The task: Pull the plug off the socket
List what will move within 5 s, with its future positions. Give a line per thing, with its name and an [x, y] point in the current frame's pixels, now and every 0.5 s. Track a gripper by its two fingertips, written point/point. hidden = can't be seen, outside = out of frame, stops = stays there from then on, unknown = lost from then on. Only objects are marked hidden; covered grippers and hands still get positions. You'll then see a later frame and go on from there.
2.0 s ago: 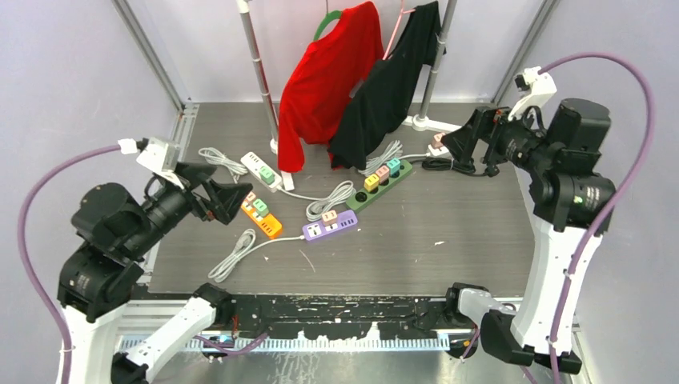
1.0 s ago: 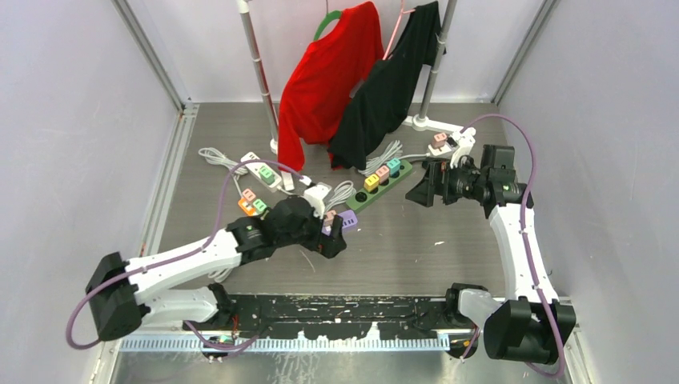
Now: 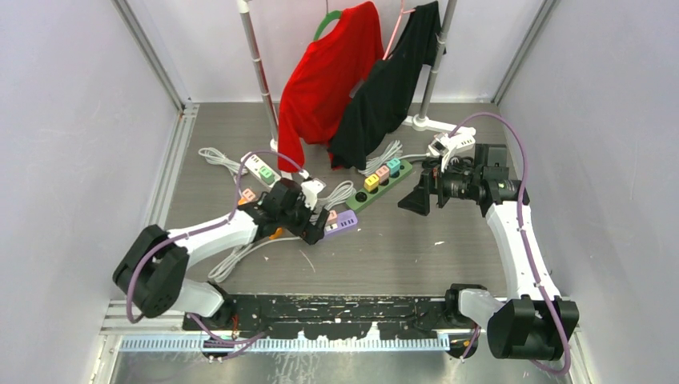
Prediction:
purple power strip: [330, 226] [334, 231] [355, 243] [379, 248] [384, 247] [384, 247] [385, 248] stops
pink plug: [330, 216] [334, 222] [355, 233] [380, 239] [385, 239] [387, 239] stops
robot's left gripper: [302, 219]/[323, 235] [314, 227]/[325, 238] [338, 250]/[343, 264] [369, 242]/[373, 257] [369, 241]/[376, 261] [360, 231]/[370, 257] [344, 226]/[358, 255] [351, 232]/[362, 261] [364, 232]/[372, 262] [373, 241]/[377, 264] [375, 247]/[378, 262]
robot's right gripper: [399, 203]/[413, 189] [400, 202]/[415, 189] [399, 215]/[409, 194] [405, 249]/[406, 218] [405, 257]/[402, 224] [399, 255]/[395, 224] [389, 247]/[386, 221] [386, 244]/[384, 233] [386, 248]/[384, 239] stops

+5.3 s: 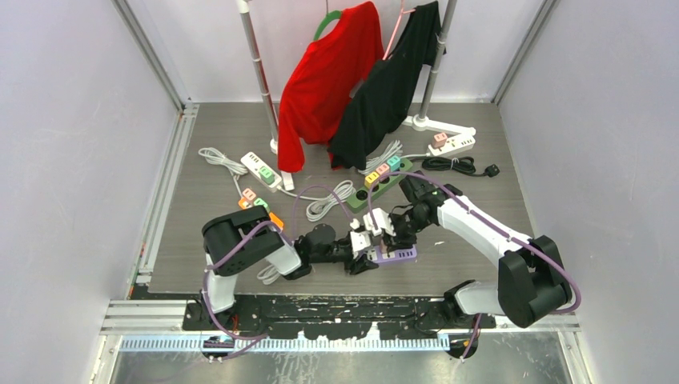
pink plug: [388, 244] [389, 244] [402, 229] [418, 210] [433, 194] [439, 194] [445, 194] stops
robot's left gripper: [375, 248]/[378, 263] [376, 245]/[380, 261] [374, 246]/[378, 261] [373, 247]/[377, 261] [367, 234]/[376, 258] [347, 234]/[357, 260] [335, 237]/[347, 264] [333, 238]/[346, 265] [336, 236]/[350, 262] [318, 228]/[340, 249] [277, 210]/[303, 214]
robot's right gripper: [387, 250]/[384, 242] [390, 247]/[387, 238] [386, 243]/[385, 234] [393, 232]/[393, 223] [434, 192]/[441, 188] [460, 187]/[469, 188] [453, 185]/[472, 188] [431, 183]/[447, 179] [398, 235]/[400, 210] [384, 255]/[381, 228] [374, 262]/[369, 235]

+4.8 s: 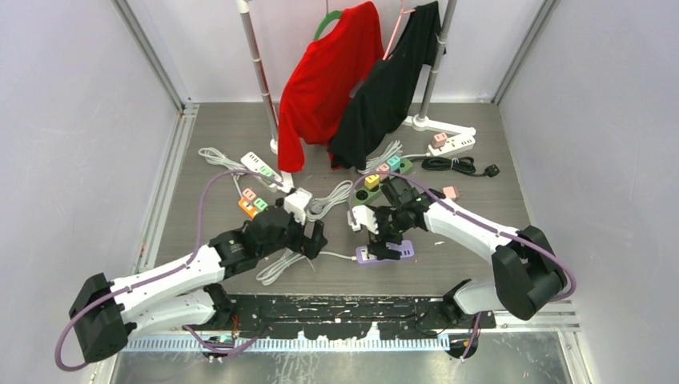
purple power strip: [385, 251] [385, 251] [393, 244] [408, 233] [462, 214] [509, 186] [509, 202] [493, 231] [502, 237] stops
robot's left gripper: [301, 223]/[326, 239] [267, 203]/[292, 203] [265, 201]/[291, 207] [255, 207]/[282, 218] [254, 206]/[281, 218] [255, 205]/[281, 218] [255, 205]/[282, 218] [256, 205]/[282, 218] [264, 207]/[289, 219] [301, 214]/[316, 212] [337, 203]/[358, 213]
robot's right gripper: [378, 258]/[374, 231] [372, 268]/[366, 243] [372, 262]/[368, 246] [389, 239]/[389, 223] [441, 211]/[449, 196] [494, 175]/[513, 169] [493, 193]/[510, 193] [481, 220]/[502, 220] [472, 174]/[502, 167] [420, 182]/[436, 177] [423, 173]/[441, 173]

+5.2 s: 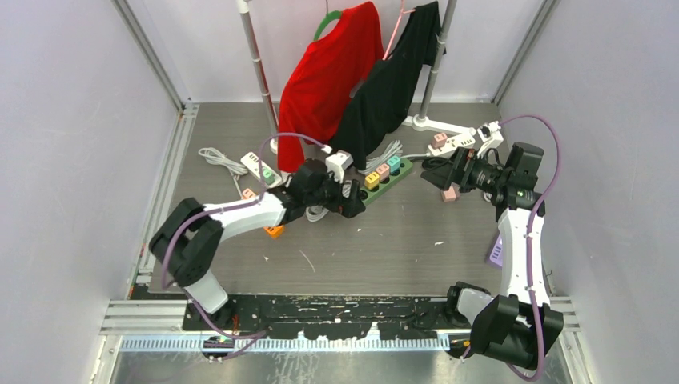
green power strip: [380, 186] [380, 186] [380, 186] [376, 207] [371, 231] [364, 248] [363, 249] stops
teal plug: [394, 164] [394, 164] [394, 164] [391, 187] [388, 214] [381, 233] stops
pink plug: [383, 172] [383, 172] [383, 172] [379, 194] [374, 220] [366, 238] stops
yellow plug: [371, 181] [371, 181] [371, 181] [366, 202] [360, 227] [352, 245] [350, 247] [350, 247] [350, 247] [350, 247] hidden
robot's left gripper: [344, 196]/[365, 208] [355, 188]/[373, 200] [357, 190]/[372, 202] [361, 194]/[368, 201] [347, 226]/[354, 236] [332, 253]/[340, 272] [323, 229]/[339, 259] [331, 232]/[344, 264] [345, 230]/[358, 260] [351, 229]/[360, 252] [364, 228]/[369, 246]
robot's right gripper: [424, 173]/[441, 173] [424, 173]/[442, 172] [424, 173]/[442, 172] [424, 173]/[442, 172] [424, 175]/[442, 173] [419, 193]/[436, 183] [417, 224]/[427, 199] [406, 250]/[400, 219] [392, 245]/[387, 218] [382, 246]/[377, 225] [381, 243]/[378, 231]

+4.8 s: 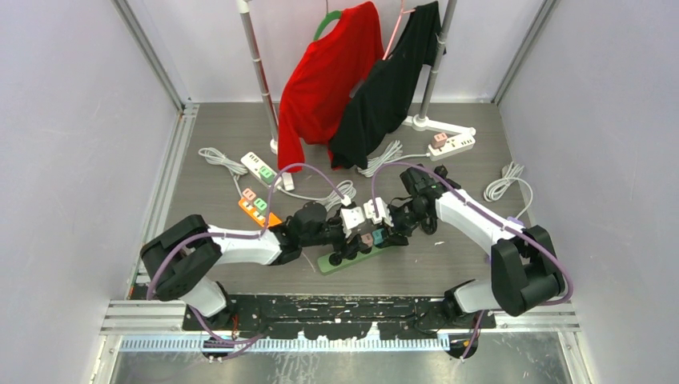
robot's left gripper: [362, 227]/[368, 246] [365, 231]/[370, 247] [364, 240]/[366, 247] [363, 240]/[365, 247] [363, 244]/[365, 252] [364, 246]/[365, 253] [363, 244]/[365, 252] [356, 245]/[358, 252] [357, 246]/[359, 253] [364, 244]/[366, 252] [365, 244]/[367, 252]

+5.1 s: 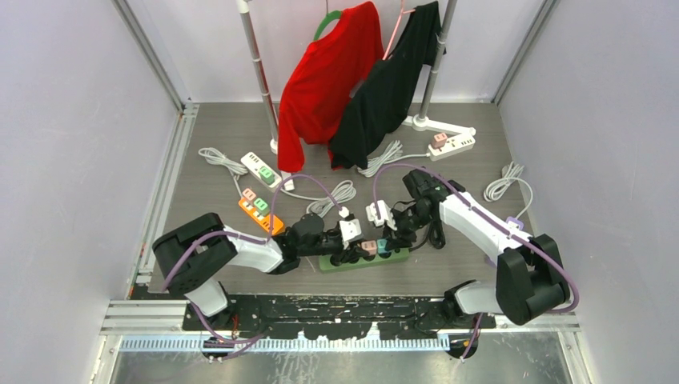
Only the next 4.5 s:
teal plug: [384, 246] [386, 242] [406, 217] [461, 199] [480, 213] hidden hidden hidden [480, 196] [480, 196]
robot's left gripper: [365, 244]/[367, 252] [365, 244]/[367, 252] [350, 241]/[360, 262] [342, 214]/[355, 246] [318, 204]/[335, 236] [293, 211]/[311, 241] [292, 216]/[309, 245] [294, 219]/[309, 248] [324, 236]/[337, 258] [343, 239]/[353, 264]
robot's right gripper: [384, 249]/[382, 240] [383, 247]/[381, 238] [402, 217]/[404, 209] [460, 193]/[469, 192] [478, 205]/[490, 205] [475, 208]/[496, 208] [426, 203]/[442, 190] [392, 248]/[386, 220] [377, 259]/[369, 234] [368, 256]/[363, 240]

